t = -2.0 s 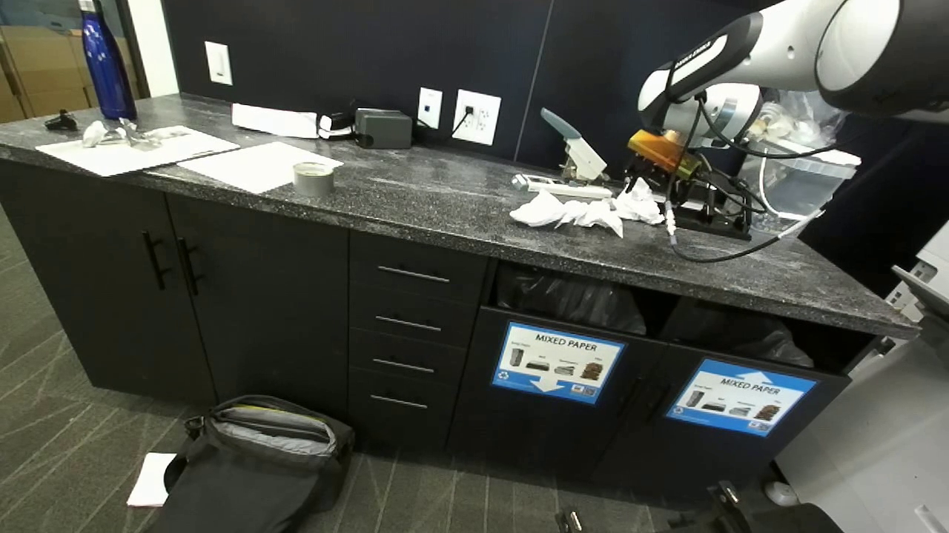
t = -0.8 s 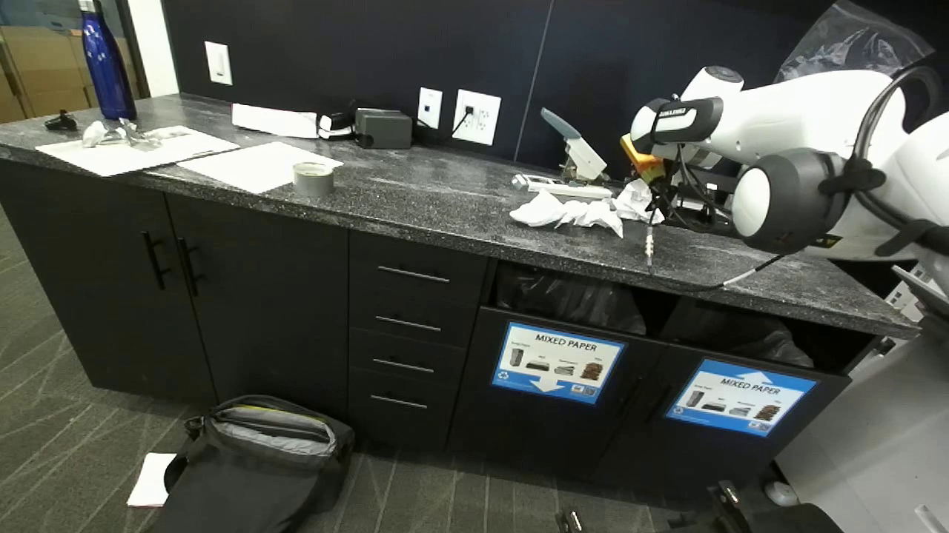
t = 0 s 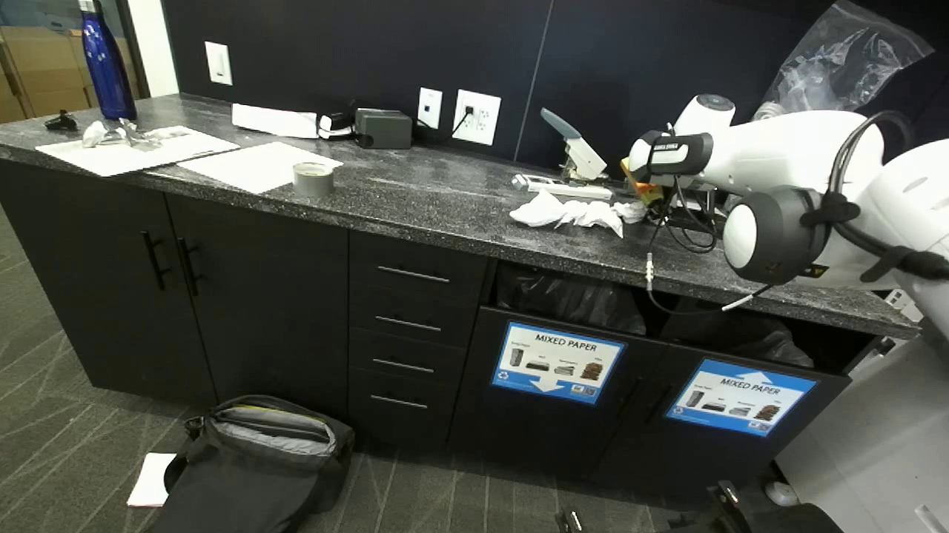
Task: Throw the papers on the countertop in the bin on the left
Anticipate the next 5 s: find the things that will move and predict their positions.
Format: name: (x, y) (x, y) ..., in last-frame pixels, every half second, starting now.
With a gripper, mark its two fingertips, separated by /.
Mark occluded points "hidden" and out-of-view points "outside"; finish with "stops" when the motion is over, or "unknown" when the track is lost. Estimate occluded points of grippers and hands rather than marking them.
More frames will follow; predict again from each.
large crumpled white paper: (636, 209) (640, 219) (643, 229) (649, 240) (678, 263) (712, 283) (749, 303) (784, 306) (794, 297) (784, 292) (727, 312)
gripper: (647, 220)/(642, 212) (660, 230)/(655, 226) (660, 236)/(653, 234) (668, 248)/(660, 247) (698, 267)/(689, 267) (726, 285)/(715, 286) (767, 307)/(755, 309) (809, 315)/(798, 317) (814, 295)/(803, 296) (800, 300)/(791, 301) (738, 311)/(732, 312)

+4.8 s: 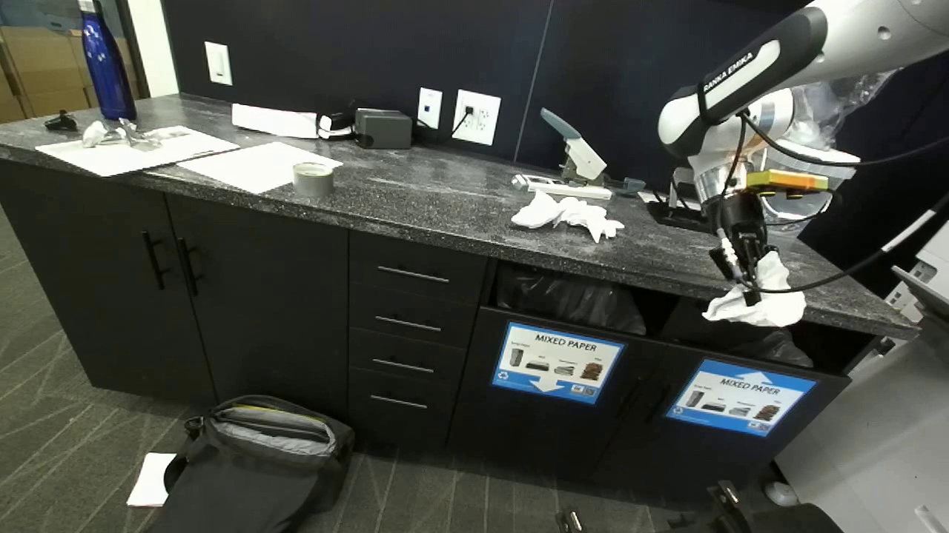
large crumpled white paper: (759, 296) (679, 335) (618, 358) (581, 355) (566, 332) (566, 315) hidden hidden hidden hidden hidden
gripper: (767, 304)/(760, 305) (685, 333)/(679, 334) (622, 355)/(616, 357) (585, 352)/(577, 353) (580, 323)/(573, 322) (586, 308)/(580, 306) (592, 298)/(586, 295) (603, 305)/(579, 292) (610, 309)/(574, 296) (625, 313)/(584, 305) (647, 265)/(601, 262)

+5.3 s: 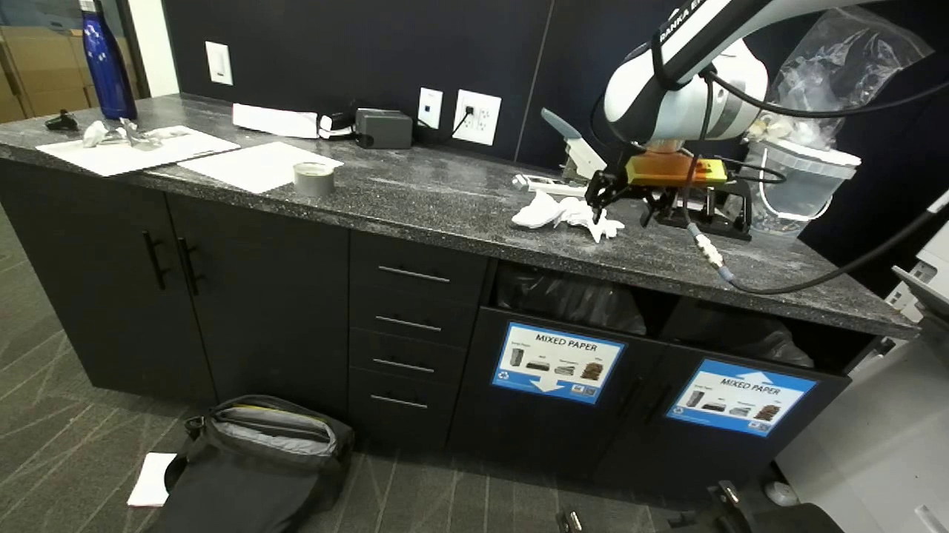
crumpled white paper: (543, 210) (543, 210) (543, 210) (543, 210) (544, 210) (546, 209) (552, 213) (555, 222) (565, 239) (598, 332) (618, 396)
gripper: (641, 223)/(597, 223) (625, 211)/(584, 206) (577, 215)/(538, 202) (557, 216)/(524, 200) (555, 225)/(530, 213) (552, 220)/(544, 218) (553, 223)/(546, 222) (555, 234)/(548, 233) (566, 251)/(558, 250) (597, 340)/(590, 341) (626, 411)/(618, 412)

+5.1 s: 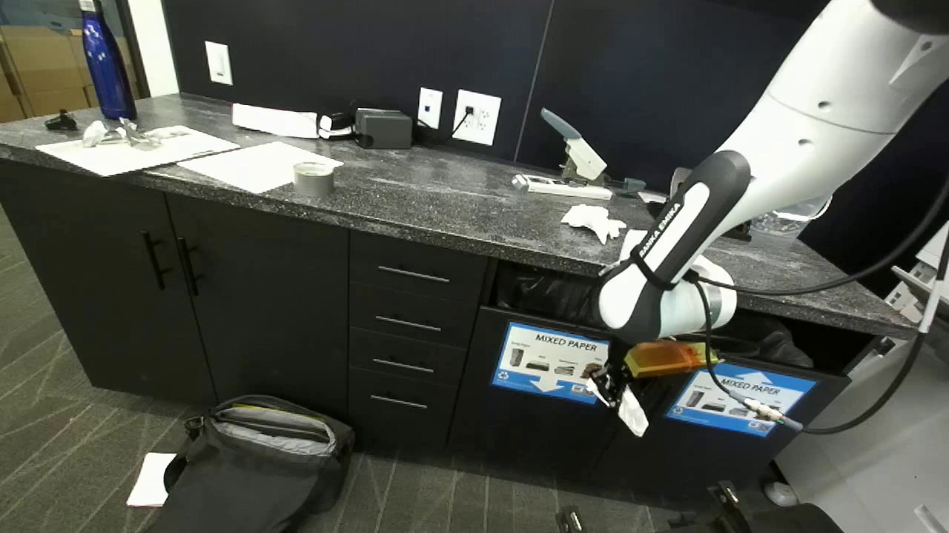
crumpled white paper: (620, 403) (594, 388) (586, 329) hidden hidden hidden hidden hidden hidden hidden hidden
gripper: (622, 412)/(614, 413) (588, 386)/(580, 386) (585, 322)/(577, 320) (579, 305)/(572, 303) (580, 308)/(567, 302) (591, 312)/(561, 298) (589, 315)/(555, 304) (610, 306)/(569, 301) (643, 277)/(596, 278) (636, 209)/(591, 206) (626, 213)/(588, 211)

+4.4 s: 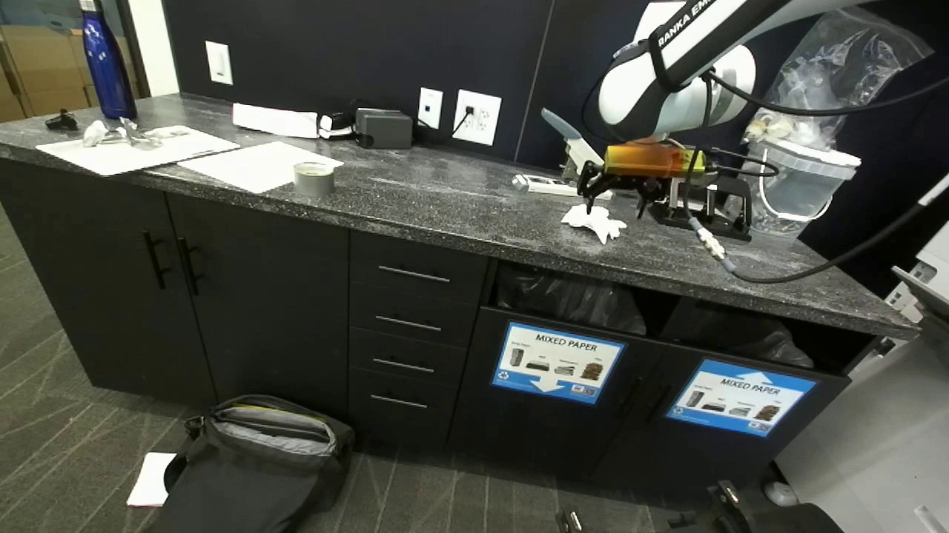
crumpled white paper: (593, 222) (593, 222) (594, 223) (599, 228) (605, 234) (611, 244) (606, 291) (580, 342) hidden hidden hidden
gripper: (636, 214)/(591, 212) (628, 212)/(589, 210) (624, 216)/(590, 217) (613, 227)/(595, 228) (609, 232)/(603, 232) (619, 253)/(613, 254) (616, 294)/(610, 294) (589, 359)/(583, 359) (574, 353)/(568, 353) (570, 319)/(565, 319) (576, 305)/(570, 303)

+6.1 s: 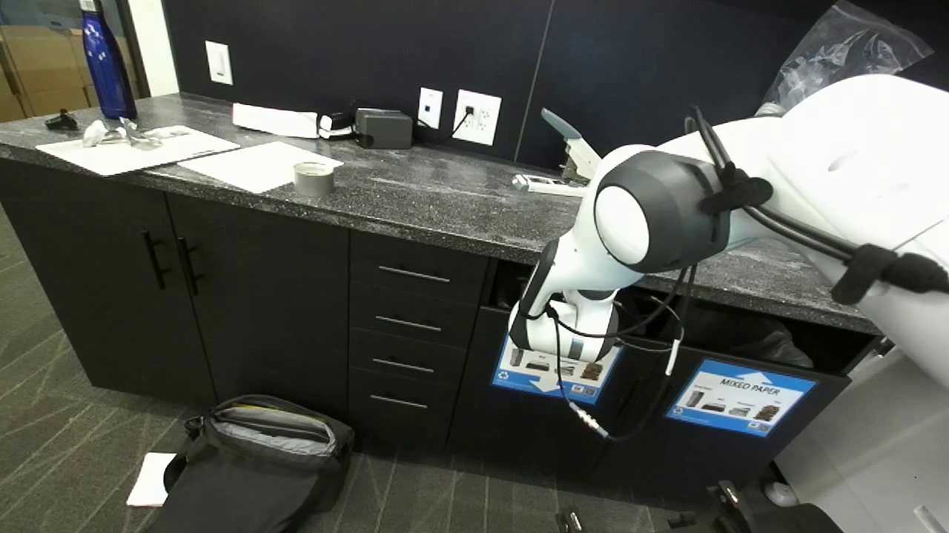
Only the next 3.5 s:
gripper: (585, 302)/(562, 297) (598, 312)/(563, 308) (619, 316)/(579, 315) (687, 271)/(638, 276) (739, 209)/(681, 215) (772, 205)/(706, 210) (758, 244)/(692, 246) (729, 254)/(667, 248)

